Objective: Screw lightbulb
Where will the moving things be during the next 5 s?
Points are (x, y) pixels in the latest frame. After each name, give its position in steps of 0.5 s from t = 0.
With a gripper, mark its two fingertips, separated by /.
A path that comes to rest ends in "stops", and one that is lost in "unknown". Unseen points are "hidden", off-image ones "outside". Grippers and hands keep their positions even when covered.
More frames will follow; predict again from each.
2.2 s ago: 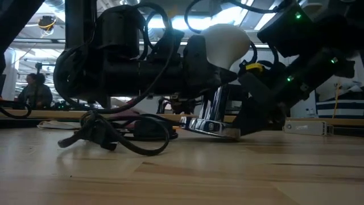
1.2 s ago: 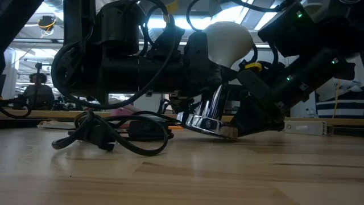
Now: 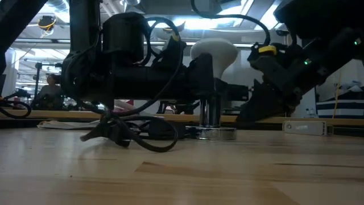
white light bulb: (213, 64) (222, 57) (229, 49) (232, 45) (233, 43) (235, 41) (225, 58) (222, 60) (220, 60) (217, 58) (216, 55)
chrome lamp base with socket: (211, 118) (220, 115) (222, 114) (221, 113) (219, 112) (216, 111) (219, 117) (221, 118) (218, 118) (215, 117) (211, 113)
black power cord with switch and plug: (135, 132) (119, 132) (105, 132) (97, 133) (93, 133) (92, 133) (121, 131) (126, 131) (125, 131) (117, 130) (107, 129)
robot's left gripper: (219, 88)/(226, 84) (232, 84)/(238, 78) (238, 80)/(242, 72) (236, 85)/(242, 79) (236, 86)/(241, 81) (235, 89)/(241, 83) (228, 95)/(235, 91) (230, 95)/(236, 90) (229, 90)/(236, 86) (224, 91)/(231, 88) (224, 91)/(231, 84)
robot's right gripper: (236, 114)/(238, 116) (238, 109)/(240, 110) (239, 121)/(240, 121) (240, 131)/(241, 132) (237, 127)/(238, 128) (244, 128)/(245, 129) (231, 106)/(231, 106) (234, 111)/(234, 111) (238, 128)/(238, 128) (232, 129)/(232, 129) (222, 112)/(222, 112)

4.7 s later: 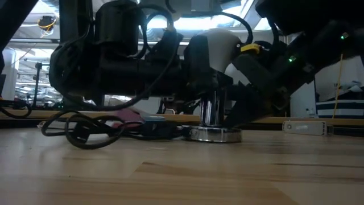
white light bulb: (216, 57) (217, 54) (215, 55) (214, 56) (213, 56) (216, 54) (220, 51) (216, 59) (218, 53) (221, 48) (222, 44)
black power cord with switch and plug: (113, 130) (102, 129) (110, 129) (119, 129) (124, 129) (120, 128) (117, 128) (128, 126) (131, 126) (135, 126) (139, 126)
robot's left gripper: (222, 94)/(230, 89) (223, 92)/(230, 84) (221, 79)/(229, 71) (222, 77)/(230, 75) (223, 83)/(231, 80) (224, 85)/(232, 82) (225, 86)/(232, 83) (222, 90)/(230, 88) (230, 80)/(237, 75) (228, 86)/(235, 81) (225, 86)/(233, 81)
robot's right gripper: (226, 122)/(226, 122) (220, 109)/(220, 109) (221, 102)/(221, 102) (225, 100)/(225, 100) (230, 111)/(230, 111) (237, 131)/(237, 131) (238, 129)/(238, 129) (232, 108)/(232, 108) (240, 118)/(240, 118) (238, 126)/(238, 126) (238, 123)/(238, 123)

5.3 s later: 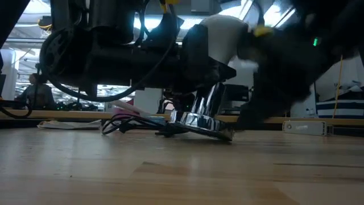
white light bulb: (221, 46) (222, 48) (219, 44) (219, 44) (220, 44) (220, 44) (220, 46) (221, 39) (222, 32) (223, 26) (218, 44)
chrome lamp base with socket: (204, 113) (208, 114) (220, 117) (220, 117) (220, 117) (219, 117) (218, 117) (215, 113) (212, 110) (212, 107) (212, 115)
black power cord with switch and plug: (142, 125) (144, 125) (152, 126) (152, 126) (152, 126) (152, 126) (152, 126) (151, 126) (151, 126) (151, 126) (159, 125)
robot's left gripper: (224, 87)/(232, 83) (227, 84)/(235, 80) (230, 85)/(237, 80) (230, 82)/(238, 77) (230, 85)/(237, 80) (228, 85)/(236, 80) (228, 86)/(236, 81) (225, 86)/(233, 82) (225, 86)/(233, 81) (225, 90)/(233, 84) (220, 95)/(229, 91)
robot's right gripper: (234, 118)/(234, 118) (248, 104)/(248, 104) (244, 102)/(244, 102) (238, 123)/(238, 123) (284, 80)/(284, 80) (282, 85)/(282, 85) (242, 114)/(242, 114) (226, 129)/(226, 129) (229, 127)/(229, 127) (233, 126)/(233, 126) (248, 121)/(248, 121)

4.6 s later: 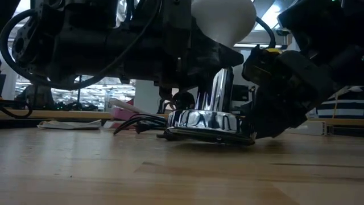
white light bulb: (223, 25) (217, 48) (215, 51) (214, 51) (215, 48) (209, 51) (208, 51) (209, 52) (209, 60) stops
chrome lamp base with socket: (212, 107) (212, 117) (212, 117) (212, 117) (212, 117) (206, 117) (205, 117) (206, 117) (206, 118) (202, 118) (198, 117)
black power cord with switch and plug: (151, 126) (160, 125) (161, 125) (161, 125) (185, 125) (292, 134) (304, 133) (304, 133) (303, 133) (294, 133) (286, 134)
robot's left gripper: (225, 90)/(233, 84) (220, 95)/(228, 92) (220, 95)/(229, 91) (221, 94)/(230, 90) (219, 94)/(228, 91) (213, 93)/(222, 92) (212, 93)/(221, 91) (213, 92)/(222, 90) (212, 94)/(221, 92) (210, 91)/(220, 89) (210, 92)/(219, 90)
robot's right gripper: (234, 126)/(234, 126) (243, 107)/(243, 107) (225, 98)/(225, 98) (219, 121)/(219, 121) (230, 134)/(230, 134) (260, 127)/(260, 127) (234, 115)/(234, 115) (237, 126)/(237, 126) (216, 111)/(216, 111) (244, 98)/(244, 98) (224, 132)/(224, 132)

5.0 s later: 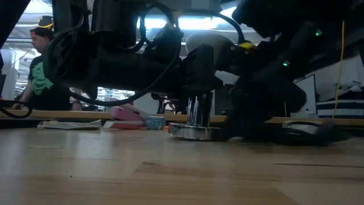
white light bulb: (209, 60) (206, 59) (203, 57) (201, 56) (200, 57) (199, 58) (196, 59) (191, 59) (187, 59) (184, 55) (189, 61)
chrome lamp base with socket: (198, 117) (199, 118) (201, 118) (203, 117) (200, 118) (197, 118) (194, 118) (191, 118) (188, 118) (191, 115) (194, 116)
black power cord with switch and plug: (286, 134) (279, 143) (277, 147) (278, 147) (273, 145) (269, 143) (246, 142) (210, 142) (175, 142) (158, 144) (172, 139)
robot's left gripper: (210, 92)/(219, 90) (209, 90)/(218, 87) (209, 87)/(219, 85) (210, 86)/(219, 83) (206, 88)/(216, 86) (205, 88)/(215, 86) (203, 86)/(213, 85) (203, 82)/(213, 79) (198, 82)/(207, 80) (196, 79)/(204, 74) (197, 83)/(205, 79)
robot's right gripper: (224, 132)/(224, 132) (204, 121)/(204, 121) (227, 94)/(227, 94) (221, 127)/(221, 127) (228, 132)/(228, 132) (229, 131)/(229, 131) (228, 119)/(228, 119) (240, 129)/(240, 129) (185, 103)/(185, 103) (216, 97)/(216, 97) (237, 87)/(237, 87)

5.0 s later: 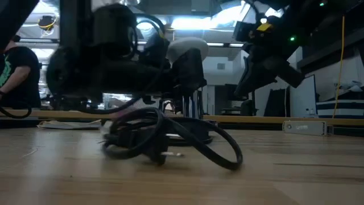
white light bulb: (189, 61) (204, 68) (207, 67) (207, 66) (205, 63) (191, 57) (174, 90) (171, 100) (180, 113) stops
chrome lamp base with socket: (194, 116) (208, 116) (210, 116) (207, 115) (203, 115) (202, 115) (202, 115) (202, 115) (204, 115) stops
black power cord with switch and plug: (172, 139) (181, 132) (178, 132) (177, 132) (170, 131) (168, 130) stops
robot's left gripper: (197, 83)/(205, 79) (214, 90)/(219, 84) (218, 89)/(222, 83) (219, 88)/(222, 82) (215, 81)/(218, 74) (209, 72)/(211, 65) (177, 104)/(181, 94) (166, 124)/(171, 115) (162, 124)/(171, 106) (145, 60)/(142, 32) (154, 42)/(146, 19)
robot's right gripper: (237, 87)/(237, 87) (224, 99)/(224, 99) (225, 107)/(225, 107) (213, 126)/(213, 126) (212, 126)/(212, 126) (212, 120)/(212, 120) (211, 93)/(211, 93) (211, 92)/(211, 92) (210, 83)/(210, 83) (243, 44)/(243, 44) (255, 43)/(255, 43)

